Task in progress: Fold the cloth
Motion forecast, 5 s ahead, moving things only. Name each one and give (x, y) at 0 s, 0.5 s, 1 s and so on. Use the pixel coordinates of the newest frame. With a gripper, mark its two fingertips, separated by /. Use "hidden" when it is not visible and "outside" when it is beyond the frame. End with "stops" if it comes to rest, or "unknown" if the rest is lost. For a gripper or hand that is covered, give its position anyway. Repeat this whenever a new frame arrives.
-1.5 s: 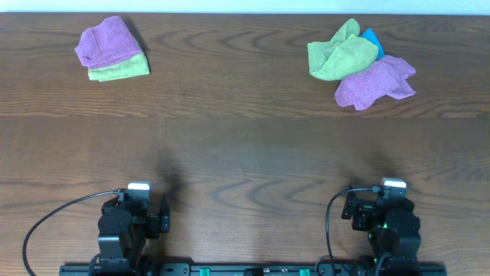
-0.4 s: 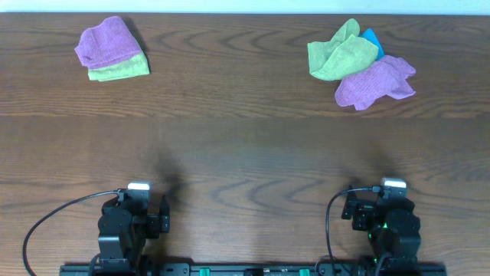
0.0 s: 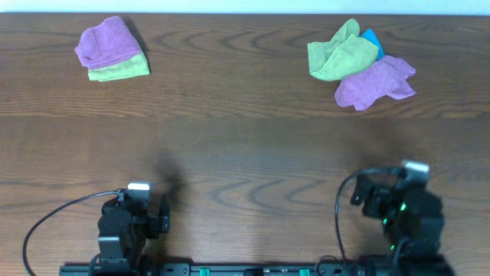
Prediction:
purple cloth with white tag: (375, 82) (375, 82) (375, 82) (375, 82) (373, 85) (378, 88) (386, 97) (332, 99) (279, 102) (245, 104) (240, 105)
robot's left gripper: (126, 195)/(163, 197) (126, 195)/(164, 197) (126, 195)/(164, 197) (126, 195)/(164, 197) (126, 195)/(164, 197) (126, 195)/(164, 197) (126, 195)/(164, 197) (126, 195)/(164, 197) (126, 195)/(164, 197) (126, 195)/(164, 197) (142, 186)/(178, 194)
robot's right gripper: (360, 172)/(402, 180) (377, 94)/(419, 110) (377, 62)/(412, 78) (360, 56)/(388, 73) (370, 72)/(370, 72) (394, 64)/(394, 64) (393, 83)/(393, 83) (304, 122)/(304, 122) (268, 117)/(268, 117) (243, 100)/(279, 90) (246, 101)/(280, 93)

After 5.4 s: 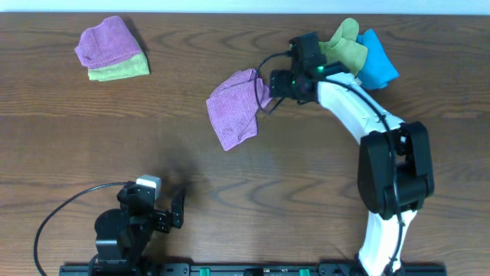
purple cloth with white tag: (237, 107) (237, 107) (237, 107) (235, 107) (235, 107) (251, 92) (243, 92) (228, 98) stops
robot's left gripper: (150, 180)/(184, 189) (152, 181)/(184, 184) (152, 182)/(184, 184) (150, 181)/(182, 183) stops
robot's right gripper: (272, 85)/(298, 89) (272, 86)/(294, 92) (267, 86)/(286, 93) (257, 87)/(272, 94) (263, 94)/(263, 94) (270, 50)/(270, 50) (225, 59)/(225, 59) (206, 75)/(206, 75) (210, 60)/(226, 56) (208, 49)/(244, 41) (259, 68)/(290, 65)

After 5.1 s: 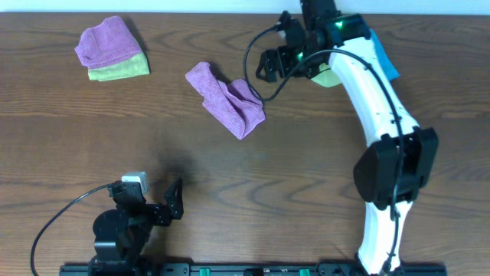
purple cloth with white tag: (228, 101) (228, 101) (228, 100) (233, 94) (245, 79) (233, 68) (221, 64) (197, 83) (175, 101) stops
robot's left gripper: (147, 179)/(180, 180) (147, 179)/(180, 180) (147, 179)/(180, 180) (147, 179)/(180, 180) (147, 179)/(180, 180) (147, 179)/(180, 180) (147, 179)/(180, 180) (147, 179)/(180, 180) (147, 179)/(180, 179) (132, 182)/(166, 171) (136, 155)/(171, 141)
robot's right gripper: (256, 77)/(285, 72) (249, 109)/(271, 99) (242, 115)/(255, 107) (254, 94)/(254, 94) (245, 52)/(245, 52) (232, 23)/(232, 23) (216, 30)/(216, 30) (173, 66)/(192, 48) (189, 84)/(216, 70) (188, 102)/(214, 91) (189, 102)/(215, 95)

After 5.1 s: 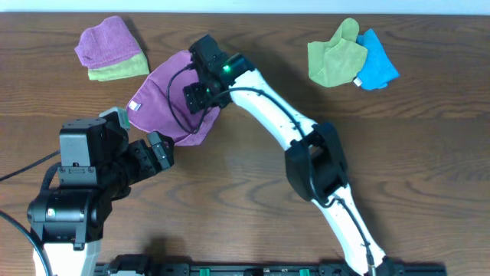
purple cloth with white tag: (175, 101) (175, 101) (175, 101) (175, 101) (183, 102) (211, 109) (219, 120) (220, 127) (227, 134) (231, 136) (232, 136)
robot's left gripper: (137, 155)/(172, 141) (140, 156)/(174, 142) (141, 156)/(175, 142) (141, 156)/(175, 142) (141, 156)/(175, 142) (143, 156)/(176, 141) (146, 158)/(177, 139) (144, 159)/(175, 139) (146, 162)/(175, 140) (158, 183)/(181, 156) (177, 202)/(195, 173)
robot's right gripper: (187, 106)/(212, 99) (186, 108)/(208, 101) (187, 101)/(206, 96) (196, 100)/(199, 99) (225, 79)/(225, 79) (266, 89)/(266, 89) (282, 128)/(282, 128) (277, 144)/(277, 144) (279, 162)/(279, 162) (285, 168)/(285, 168) (280, 161)/(294, 162)

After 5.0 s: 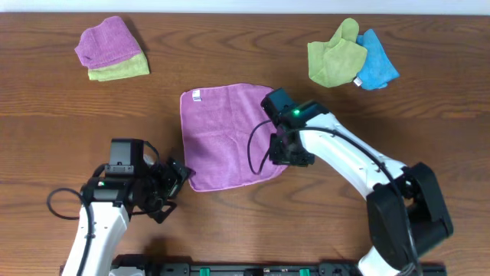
purple cloth with white tag: (232, 136) (233, 136) (233, 136) (233, 136) (233, 136) (233, 136) (233, 136) (233, 136) (240, 143) (245, 160) (247, 163)
robot's left gripper: (177, 202)/(195, 173) (187, 208)/(202, 176) (187, 204)/(207, 178) (191, 207)/(206, 182) (191, 195)/(204, 169) (200, 182)/(206, 169) (203, 181)/(205, 177) (204, 179)/(204, 178) (213, 181)/(213, 181) (214, 202)/(214, 202) (205, 194)/(205, 194)
robot's right gripper: (280, 161)/(294, 162) (290, 163)/(328, 172) (283, 152)/(317, 157) (279, 159)/(307, 165) (279, 160)/(303, 172) (270, 157)/(293, 170) (276, 155)/(293, 166) (279, 165)/(279, 165) (286, 173)/(286, 173) (288, 193)/(288, 193) (289, 186)/(289, 186)

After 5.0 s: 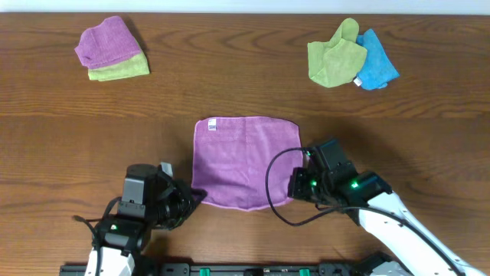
purple cloth with white tag: (247, 163) (246, 150) (247, 140) stops
robot's left gripper: (205, 194)/(205, 194) (202, 166)/(202, 165) (202, 134)/(202, 134) (201, 128)/(201, 127) (196, 131)/(200, 126) (181, 133)/(198, 114) (189, 130)/(197, 119) (210, 129)/(210, 128) (210, 135)/(210, 134) stops
robot's right gripper: (289, 186)/(289, 186) (287, 159)/(287, 159) (294, 136)/(294, 136) (289, 128)/(289, 128) (287, 128)/(291, 130) (283, 125)/(300, 130) (297, 133)/(318, 142) (299, 142)/(321, 154) (294, 145)/(315, 157) (290, 142)/(309, 155) (284, 143)/(296, 151)

